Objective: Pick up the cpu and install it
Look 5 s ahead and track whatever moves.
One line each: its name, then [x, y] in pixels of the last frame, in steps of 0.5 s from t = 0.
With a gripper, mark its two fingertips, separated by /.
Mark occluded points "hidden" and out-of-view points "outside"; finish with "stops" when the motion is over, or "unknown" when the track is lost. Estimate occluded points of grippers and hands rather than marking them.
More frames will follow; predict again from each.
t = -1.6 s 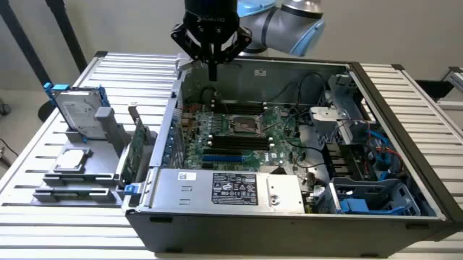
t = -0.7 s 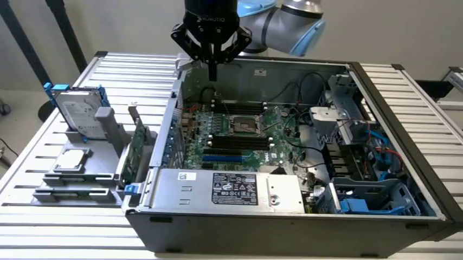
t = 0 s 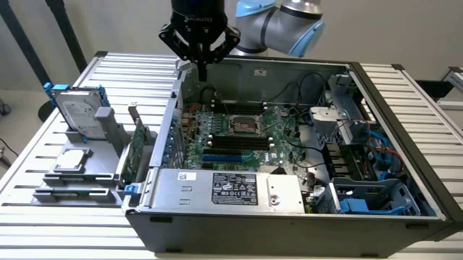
gripper: [203, 79]/[203, 79] [190, 79]/[190, 79] [178, 79]/[177, 79] [165, 79]/[164, 79] [152, 79]/[152, 79] [139, 79]/[138, 79] [126, 79]/[125, 79] [112, 79]/[112, 79] [99, 79]/[99, 79] [86, 79]/[86, 79] [72, 80]/[72, 80]

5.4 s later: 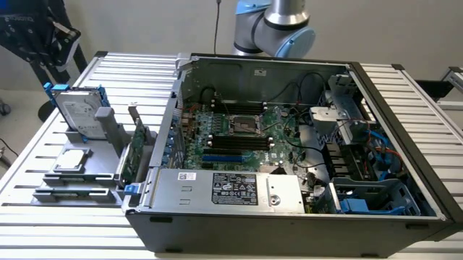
gripper: [62, 81]/[62, 81] [50, 83]/[50, 83] [43, 86]/[42, 86] [36, 87]/[35, 87] [36, 87]/[35, 87] [36, 87]/[35, 87] [39, 88]/[33, 87] [44, 88]/[26, 86] [50, 90]/[22, 88] [51, 95]/[23, 93] [50, 102]/[22, 100]

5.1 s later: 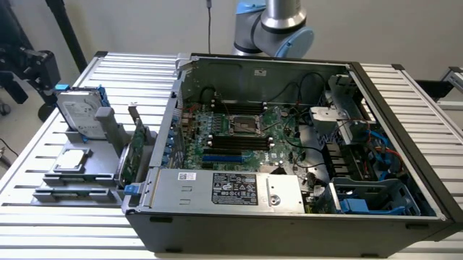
gripper: [49, 104]/[21, 102] [51, 109]/[23, 107] [53, 113]/[25, 112] [55, 117]/[27, 116] [57, 120]/[29, 120] [60, 123]/[32, 123] [62, 127]/[34, 127] [64, 130]/[37, 130] [66, 133]/[39, 133] [68, 136]/[41, 137] [70, 139]/[44, 140]

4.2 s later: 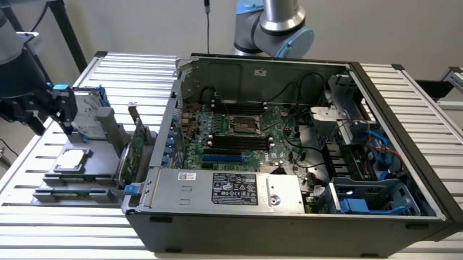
gripper: [67, 134]/[40, 135] [69, 137]/[42, 138] [71, 140]/[45, 141] [72, 143]/[47, 144] [74, 146]/[49, 147] [76, 149]/[51, 149] [78, 151]/[53, 152] [79, 155]/[55, 156] stops

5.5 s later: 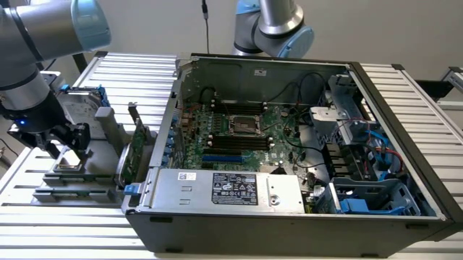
silver square CPU: [71, 160] [71, 160] [71, 160] [71, 160] [71, 160] [71, 160] [71, 160] [71, 160] [68, 155] [65, 150] [61, 145]
gripper: [79, 159]/[55, 159] [80, 161]/[56, 161] [80, 162]/[57, 162] [81, 162]/[57, 162] [81, 163]/[57, 162] [81, 163]/[58, 163] [80, 163]/[59, 163] [80, 163]/[59, 163] [78, 160]/[57, 160] [75, 155]/[53, 155] [70, 148]/[47, 148]

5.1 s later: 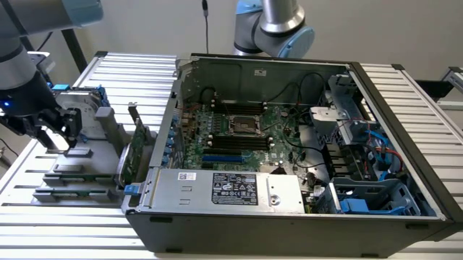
silver square CPU: [59, 143] [55, 136] [51, 129] [49, 121] [51, 112] [55, 102] [61, 94] [72, 90] [83, 85] [93, 80] [106, 80]
gripper: [70, 147]/[46, 146] [65, 139]/[41, 139] [62, 132]/[37, 131] [62, 123]/[36, 123] [65, 114]/[38, 113] [68, 104]/[41, 104] [73, 93]/[44, 93] [83, 87]/[54, 86] [96, 84]/[67, 83] [109, 82]/[80, 81] [123, 81]/[94, 80]

